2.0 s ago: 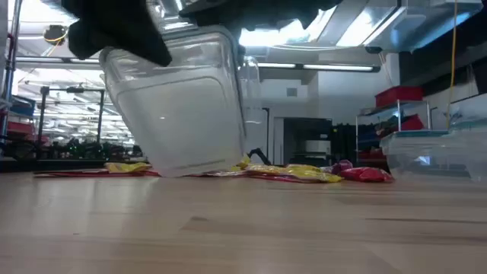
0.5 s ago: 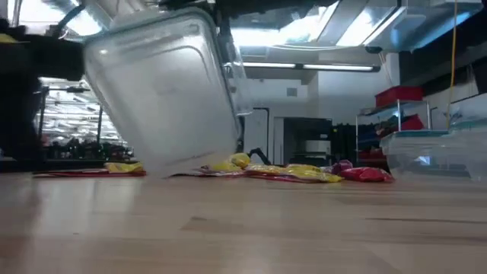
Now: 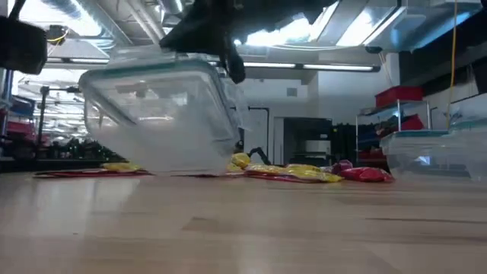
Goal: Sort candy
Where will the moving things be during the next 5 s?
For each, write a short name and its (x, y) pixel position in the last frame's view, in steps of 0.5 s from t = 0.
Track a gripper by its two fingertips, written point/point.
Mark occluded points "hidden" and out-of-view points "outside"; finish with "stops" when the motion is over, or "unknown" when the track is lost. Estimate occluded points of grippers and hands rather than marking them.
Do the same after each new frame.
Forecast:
clear plastic container: (160, 122) (116, 143) (112, 146) (112, 146) (112, 146) (112, 146) (112, 145) (100, 145) stops
clear lid with teal rim: (160, 95) (118, 104) (114, 103) (114, 103) (114, 103) (114, 103) (114, 100) (101, 94) stops
left gripper: outside outside outside outside (65, 141)/(88, 141) (69, 143)/(94, 143) (75, 145)/(101, 145) stops
right gripper: (161, 44)/(239, 82) (152, 27)/(222, 66) (243, 37)/(242, 84) (252, 80)/(253, 117) (260, 124)/(265, 150) (258, 127)/(267, 160) (232, 99)/(240, 143) (207, 74)/(217, 126) (205, 80)/(218, 129) (196, 78)/(215, 126) (218, 103)/(216, 126)

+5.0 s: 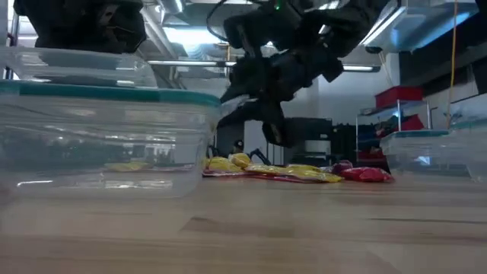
clear plastic container: (97, 145) (99, 145) (101, 145) (101, 145) (101, 145) (101, 145) (101, 145) (101, 145) (101, 145) (101, 145) (170, 149)
clear lid with teal rim: (99, 94) (148, 47) (217, 28) (278, 66) (334, 114) (343, 161) (352, 207) (352, 207) (352, 207) (354, 207) (371, 208)
left gripper: (76, 142)/(103, 142) outside outside outside outside outside outside outside (40, 49)/(47, 46) (4, 141)/(19, 141) (88, 149)/(101, 149)
right gripper: (218, 103)/(216, 126) (234, 46)/(238, 61) (270, 2)/(278, 10) outside (385, 43)/(396, 55) (350, 47)/(362, 62) (314, 52)/(327, 70) (276, 105)/(284, 116) (242, 114)/(251, 126) (235, 110)/(251, 125) (250, 111)/(267, 124)

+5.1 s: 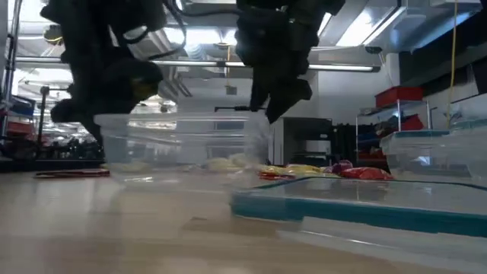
flat red candy bar: (78, 174) (78, 174) (78, 174) (74, 173) (88, 135) (117, 86) (139, 71) (152, 72) (165, 73) (177, 95) (188, 133)
left gripper: (105, 151)/(118, 151) (65, 126)/(75, 126) (58, 176)/(78, 177) (52, 178)/(64, 178) (64, 135)/(71, 133) (90, 79)/(96, 78) (107, 60)/(113, 58) (118, 57)/(124, 54) (128, 54)/(136, 50) (122, 65)/(133, 60) (104, 85)/(120, 80)
right gripper: (253, 111)/(270, 124) (245, 110)/(263, 122) (244, 109)/(260, 122) (223, 83)/(237, 105) (200, 46)/(234, 68) (179, 18)/(229, 29) (174, 21)/(215, 27) (176, 38)/(202, 44) (179, 56)/(190, 60) (189, 70)/(194, 73) (205, 82)/(209, 83)

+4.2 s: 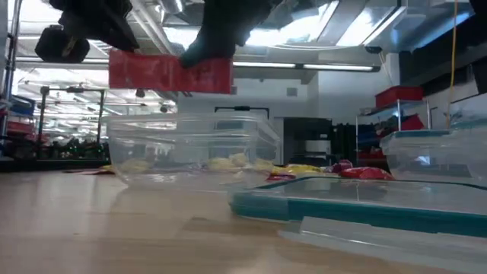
flat red candy bar: (170, 73) (182, 110) (193, 148) (202, 177) stops
red and white candy bar: (100, 171) (100, 171) (100, 171) (100, 171) (100, 171) (100, 171) (69, 169) (65, 140) (113, 109) (128, 105) (160, 80)
flat red candy bar: (123, 173) (123, 173) (123, 173) (123, 173) (123, 173) (123, 173) (84, 172) (46, 170) (36, 175) stops
flat red candy bar: (118, 174) (118, 174) (118, 174) (118, 174) (118, 174) (118, 174) (81, 174) (46, 174) stops
yellow candy packet: (126, 167) (126, 167) (126, 167) (126, 167) (126, 167) (126, 167) (111, 166) (102, 171) (106, 173) stops
left gripper: (132, 53)/(140, 49) (114, 73)/(128, 68) (97, 93)/(116, 88) (82, 117)/(104, 112) (79, 154)/(97, 152) (85, 167)/(106, 165) (61, 171)/(73, 169) (63, 143)/(68, 142) (109, 114)/(115, 112) (124, 111)/(130, 110) (161, 78)/(167, 76)
right gripper: (180, 62)/(185, 67) (196, 75)/(200, 77) (211, 87)/(215, 87) (216, 87)/(227, 86) (183, 39)/(229, 47) (191, 47)/(240, 51) (189, 47)/(240, 49) (192, 50)/(242, 47) (220, 32)/(237, 37) (226, 27)/(235, 37) outside

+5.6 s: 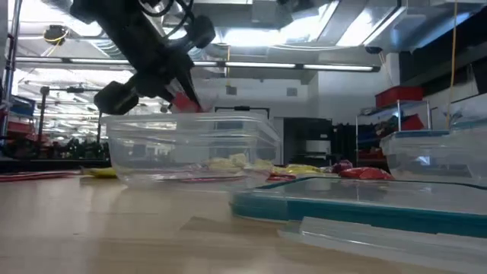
red and white candy bar: (192, 104) (224, 144) (237, 160) (236, 160) stops
flat red candy bar: (34, 177) (34, 177) (34, 177) (32, 177) (35, 176) (113, 122) (176, 103) (189, 154) (194, 174) stops
left gripper: (187, 109)/(200, 107) (138, 106)/(159, 98) (80, 131)/(102, 127) (52, 161)/(74, 160) (49, 174)/(59, 174) (125, 117)/(131, 114) (180, 80)/(188, 72) (177, 95)/(191, 78) (110, 117)/(128, 108) (52, 156)/(72, 155) (52, 174)/(63, 174)

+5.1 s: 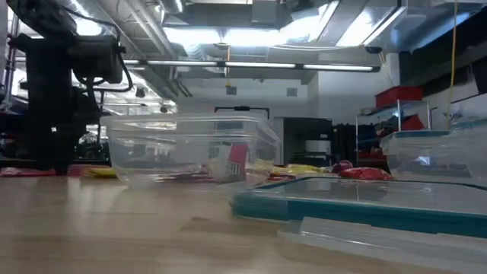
flat red candy bar: (46, 171) (94, 116) (156, 130) (204, 145) (196, 170) stops
left gripper: (55, 174)/(62, 174) (100, 113)/(107, 111) (156, 108)/(166, 99) (197, 105)/(209, 90) (175, 102)/(186, 91) (133, 148)/(152, 146) (143, 167)/(162, 165) (151, 172)/(164, 171) (130, 159)/(140, 158) (116, 154)/(133, 153) (108, 167)/(133, 166)

